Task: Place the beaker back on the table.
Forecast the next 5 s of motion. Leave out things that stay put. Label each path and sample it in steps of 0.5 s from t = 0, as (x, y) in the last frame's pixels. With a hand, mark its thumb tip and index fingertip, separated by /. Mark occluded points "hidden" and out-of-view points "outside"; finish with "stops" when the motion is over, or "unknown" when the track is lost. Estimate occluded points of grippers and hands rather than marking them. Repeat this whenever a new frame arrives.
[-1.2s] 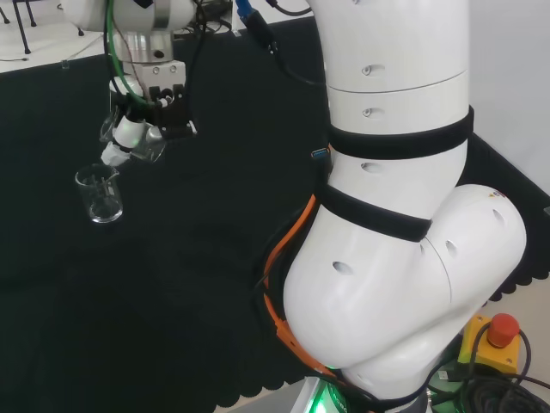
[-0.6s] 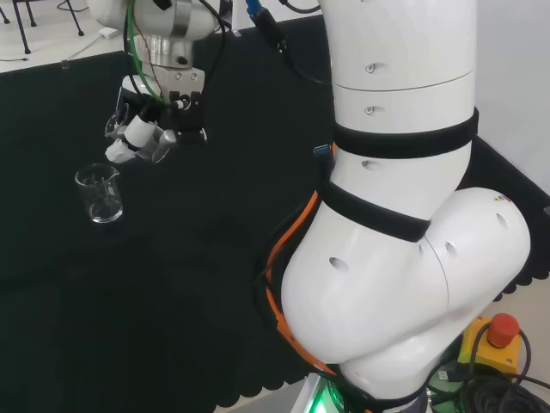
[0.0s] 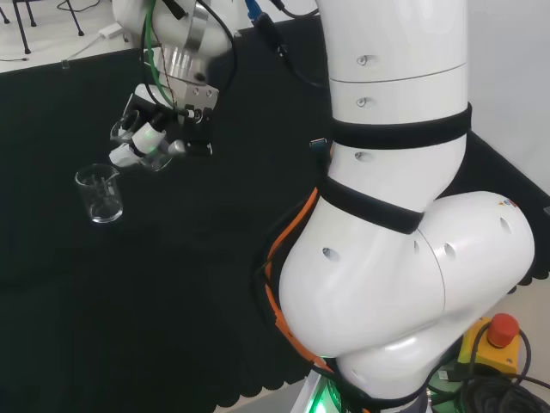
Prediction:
clear glass beaker: (142, 143) (146, 147) (156, 152) (160, 158) (162, 161) (164, 161) (162, 162) (160, 165) (159, 168) (159, 170) (163, 171)
white robot hand: (114, 158)/(119, 132) (119, 160)/(123, 135) (128, 161)/(134, 138) (132, 166)/(138, 143) (134, 169)/(141, 146) (136, 167)/(144, 146) (135, 168)/(143, 146) (132, 171)/(140, 149) (132, 174)/(139, 152) (132, 177)/(139, 155) (135, 178)/(140, 154)

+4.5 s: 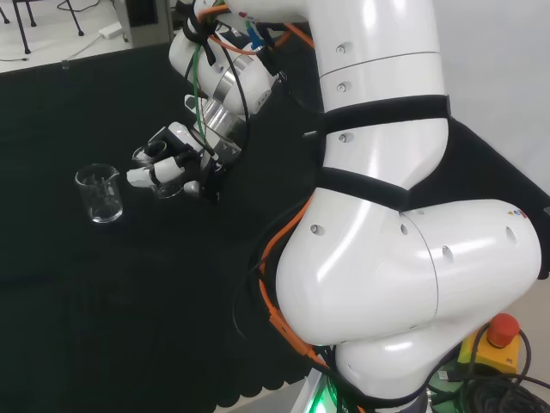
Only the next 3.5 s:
clear glass beaker: (159, 170) (163, 171) (167, 172) (170, 173) (172, 172) (177, 170) stops
white robot hand: (132, 177)/(139, 155) (135, 178)/(140, 154) (139, 179)/(141, 152) (144, 176)/(142, 147) (149, 169)/(146, 137) (156, 154)/(154, 120) (163, 143)/(163, 108) (179, 138)/(181, 100)

